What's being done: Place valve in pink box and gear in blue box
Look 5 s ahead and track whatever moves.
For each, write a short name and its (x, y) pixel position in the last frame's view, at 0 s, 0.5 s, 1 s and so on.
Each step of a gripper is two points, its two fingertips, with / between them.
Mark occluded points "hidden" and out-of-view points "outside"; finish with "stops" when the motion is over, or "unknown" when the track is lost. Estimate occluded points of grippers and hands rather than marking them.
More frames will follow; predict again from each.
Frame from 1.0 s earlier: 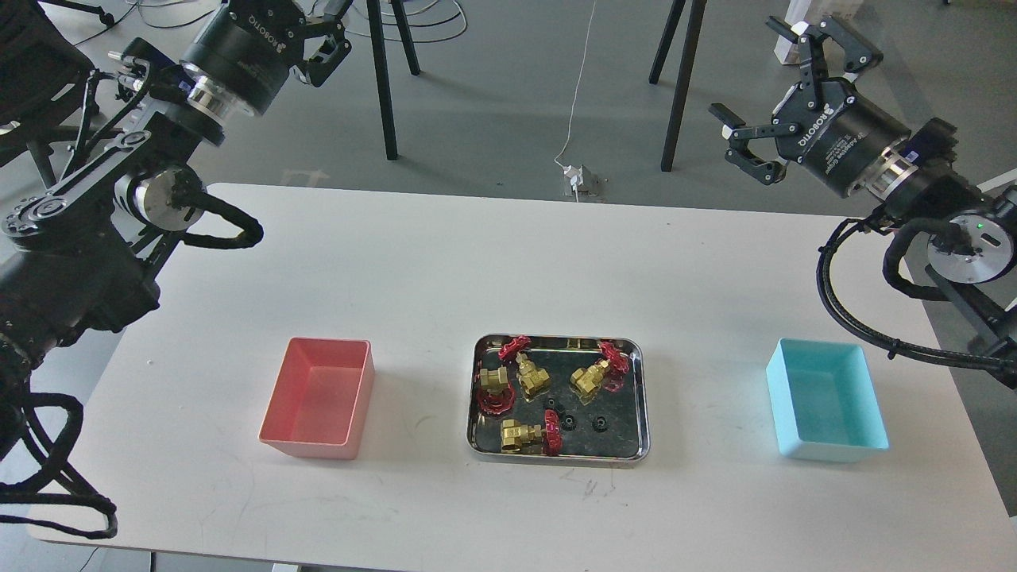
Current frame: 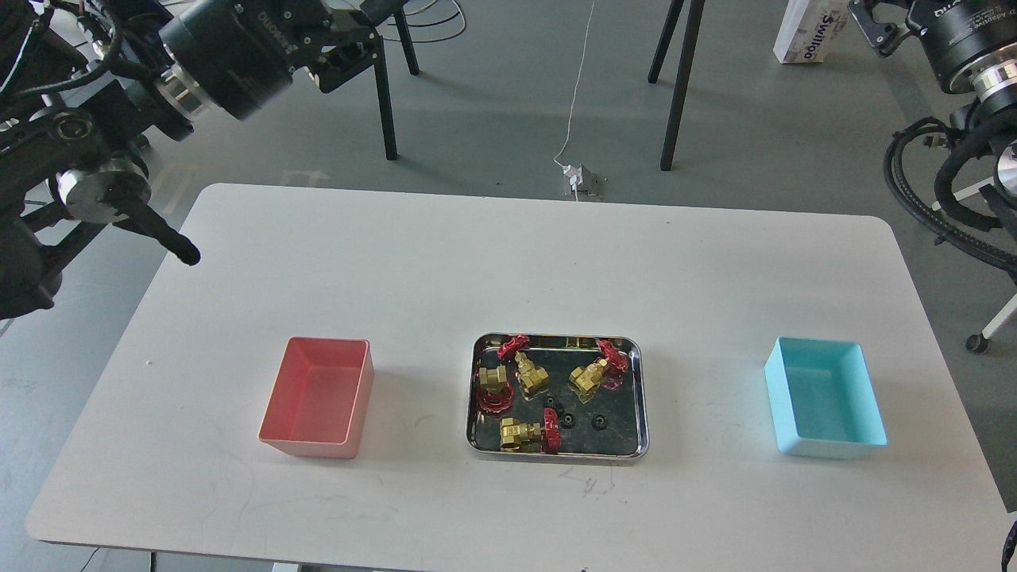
brass valve with red handwheel: (494, 391) (494, 391) (494, 391) (494, 391) (494, 391) (496, 388) (494, 371) (476, 336) (352, 351) (304, 364) (310, 376)
robot's left gripper: outside/(404, 11) (547, 304)/(505, 260) (509, 393)/(480, 343) (497, 394)/(469, 351) (486, 389)/(467, 362) (484, 386)/(477, 374) (482, 365)/(479, 360) (463, 328)/(460, 323) (309, 328)/(305, 323) (281, 366)/(276, 361) (296, 379)/(280, 364)
robot's right gripper: outside outside outside outside/(844, 1) outside/(840, 22) outside/(839, 34) outside/(840, 40) outside outside outside/(772, 4) outside/(779, 19)

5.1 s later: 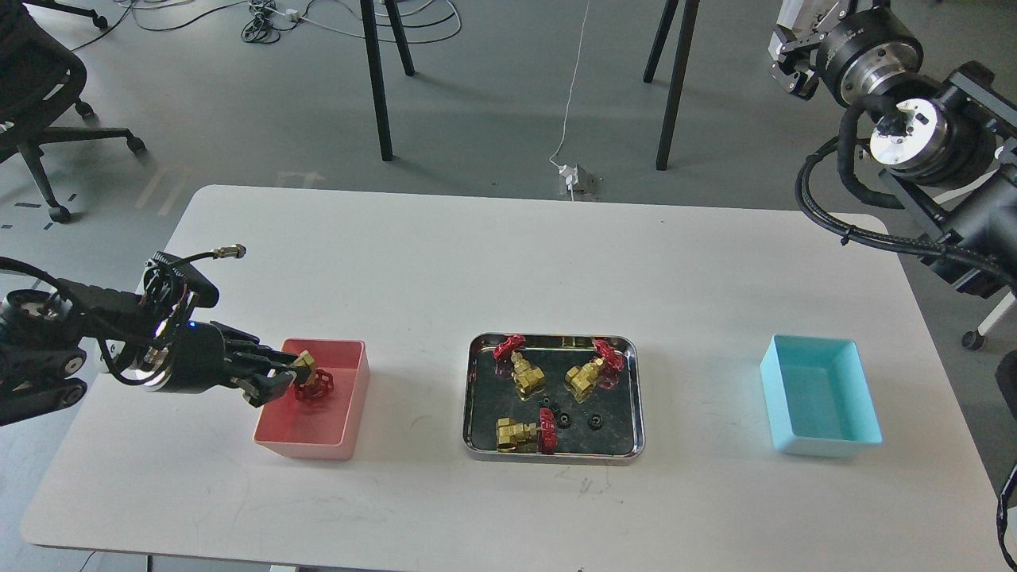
brass valve with red handwheel: (312, 378) (308, 398) stops
robot's left gripper: (301, 382)/(280, 362) (345, 276)/(313, 267) outside/(489, 9) outside/(518, 65) (476, 26)/(516, 96) (488, 50)/(526, 118) (486, 55)/(525, 122) (485, 60)/(524, 127) (487, 64)/(527, 131) (499, 68)/(538, 135) (514, 80)/(552, 147)
robot's right gripper: outside/(779, 25) (728, 2)/(703, 79) (579, 288)/(631, 264) (596, 393)/(613, 351) (591, 428)/(605, 388) (591, 438)/(605, 401) (589, 441)/(598, 415) (592, 433)/(598, 417) (594, 425)/(595, 422) (705, 263)/(708, 261) (843, 375)/(850, 373)

